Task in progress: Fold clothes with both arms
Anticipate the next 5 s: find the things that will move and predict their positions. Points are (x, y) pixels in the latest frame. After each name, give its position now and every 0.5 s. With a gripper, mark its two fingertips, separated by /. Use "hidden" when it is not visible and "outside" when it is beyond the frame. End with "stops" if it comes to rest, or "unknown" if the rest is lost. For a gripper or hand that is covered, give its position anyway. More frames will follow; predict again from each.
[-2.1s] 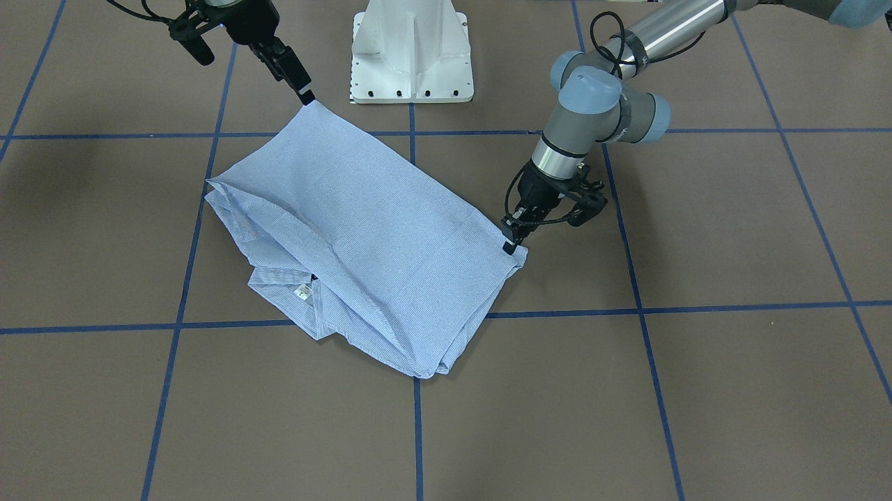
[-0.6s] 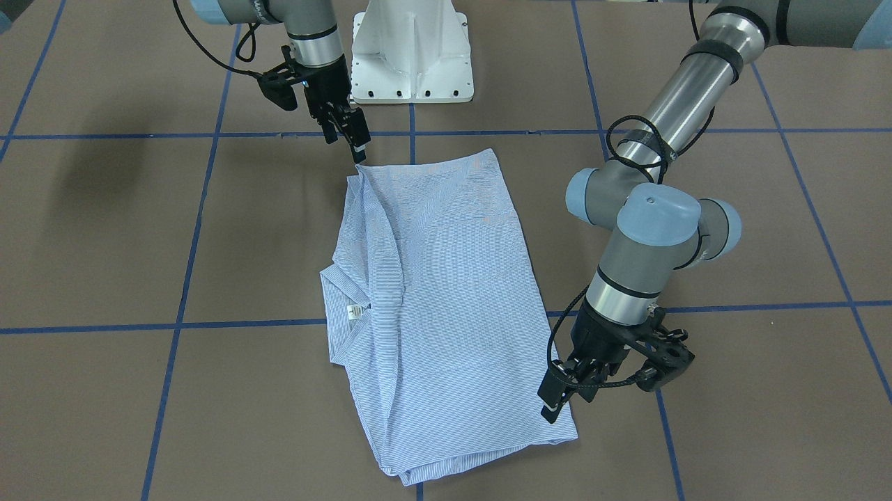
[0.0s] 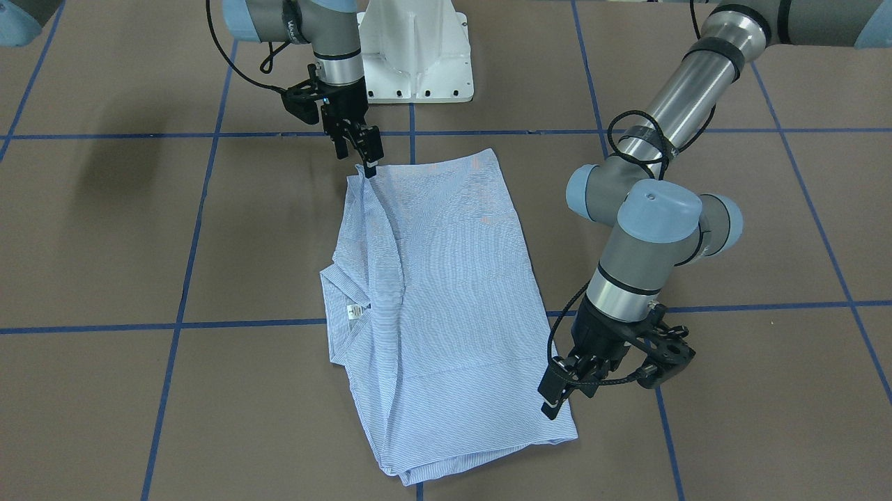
light blue shirt: (440, 320) (440, 320) (440, 320) (434, 311) (430, 305) (428, 300) (426, 297) (425, 296) (424, 294) (410, 250) (389, 183)
robot's left gripper: (585, 396)/(549, 415) (587, 395)/(551, 414) (586, 393)/(550, 412) (582, 385)/(546, 404) (548, 265)/(520, 275) (491, 169)/(467, 181) (487, 146)/(467, 160) (482, 139)/(465, 152) (470, 144)/(469, 145) (460, 113)/(460, 114) (461, 59)/(461, 59)
robot's right gripper: (370, 178)/(344, 161) (377, 194)/(353, 177) (371, 199)/(358, 189) (363, 189)/(362, 188) (352, 170)/(351, 169) (352, 164)/(351, 164) (352, 165)/(352, 164) (352, 165)/(352, 164) (349, 165)/(348, 164) (350, 141)/(349, 141) (322, 62)/(321, 62)

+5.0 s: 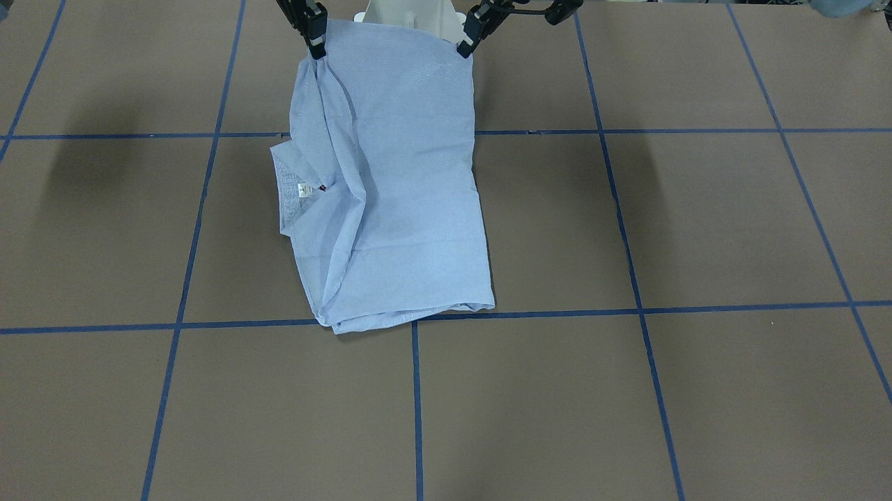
light blue shirt: (389, 181) (388, 188) (388, 206) (390, 231) (389, 241) stops
robot's left gripper: (461, 58)/(461, 58) (464, 62)/(464, 62) (472, 161)/(472, 161) (475, 237)/(474, 237) (477, 281)/(475, 283) (511, 306)/(493, 319) (559, 298)/(521, 308) (682, 294)/(631, 286) outside/(828, 287) outside outside
robot's right gripper: (321, 61)/(321, 60) (315, 65)/(314, 64) (320, 152)/(320, 152) (314, 227)/(313, 226) (326, 280)/(323, 276) (308, 341)/(286, 315) (233, 362)/(190, 336) (93, 357)/(34, 347) outside outside outside

